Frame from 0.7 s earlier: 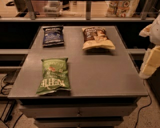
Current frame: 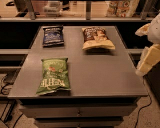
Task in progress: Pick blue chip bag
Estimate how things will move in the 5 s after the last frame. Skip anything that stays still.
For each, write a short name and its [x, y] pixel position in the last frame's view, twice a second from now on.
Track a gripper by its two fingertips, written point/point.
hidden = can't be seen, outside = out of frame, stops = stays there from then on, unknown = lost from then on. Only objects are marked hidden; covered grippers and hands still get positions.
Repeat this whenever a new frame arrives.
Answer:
white robot gripper with yellow fingers: [138, 73]/[136, 33] [127, 69]/[126, 33] [116, 64]/[115, 32] [107, 63]/[109, 31] [93, 58]/[100, 29] [82, 54]/[92, 28] [76, 53]/[86, 28] [68, 49]/[80, 27] [63, 46]/[76, 26] [58, 45]/[72, 26] [53, 45]/[67, 28]

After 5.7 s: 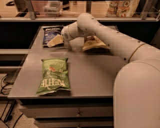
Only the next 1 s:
white robot gripper with yellow fingers: [48, 46]/[62, 30] [48, 43]/[59, 31] [51, 40]/[57, 34]

